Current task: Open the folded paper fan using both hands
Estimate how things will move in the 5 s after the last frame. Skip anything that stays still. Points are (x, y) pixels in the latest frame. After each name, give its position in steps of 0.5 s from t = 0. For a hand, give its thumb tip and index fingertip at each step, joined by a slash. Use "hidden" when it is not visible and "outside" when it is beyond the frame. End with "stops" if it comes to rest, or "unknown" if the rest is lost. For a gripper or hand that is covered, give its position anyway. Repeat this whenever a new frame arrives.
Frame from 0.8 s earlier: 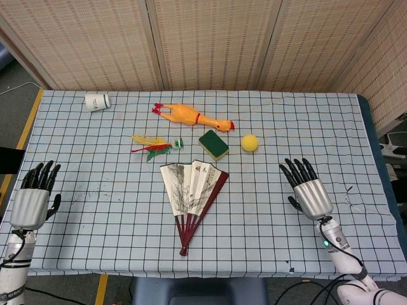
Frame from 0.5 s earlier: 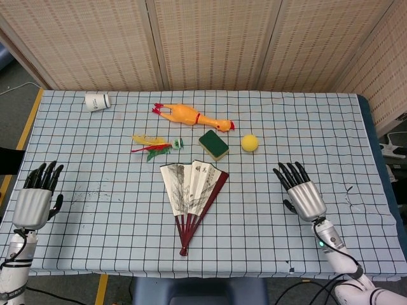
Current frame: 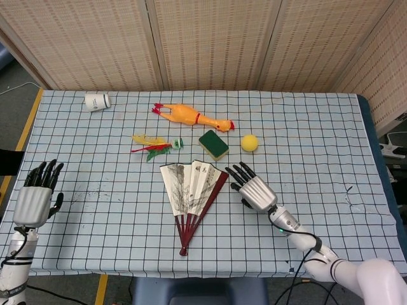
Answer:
folding paper fan: (191, 194) (191, 194) (191, 195) (189, 195) (179, 189) (157, 179) (137, 166) (126, 163) (122, 164) (121, 164) (126, 161)
left robot hand: (62, 193)/(63, 163) (60, 193)/(61, 163) (58, 194)/(60, 164) (59, 193)/(60, 163) (62, 194)/(65, 168) (60, 189)/(67, 178) (76, 186)/(78, 164) (93, 178)/(91, 152) (111, 179)/(106, 146) (117, 177)/(115, 159) (109, 178)/(112, 163)
right robot hand: (242, 200)/(231, 185) (220, 204)/(208, 192) (210, 205)/(198, 193) (207, 205)/(197, 195) (191, 197)/(184, 187) (174, 181)/(171, 172) (158, 165)/(156, 157) (147, 162)/(145, 155) (142, 164)/(141, 157) (142, 163)/(141, 156) (148, 159)/(147, 153)

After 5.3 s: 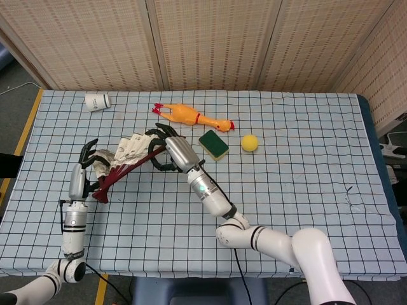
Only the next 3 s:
folding paper fan: (128, 159) (133, 151) (147, 146) (154, 143) (154, 156) (163, 168) (177, 175)
left robot hand: (104, 179)/(109, 165) (90, 175)/(93, 165) (87, 173)/(91, 165) (83, 173)/(86, 165) (83, 179)/(86, 167) (84, 187)/(87, 167) (81, 190)/(80, 162)
right robot hand: (152, 158)/(150, 151) (172, 152)/(171, 146) (190, 156)/(188, 150) (205, 164)/(202, 158) (214, 175)/(212, 168) (229, 188)/(221, 174) (254, 198)/(234, 166)

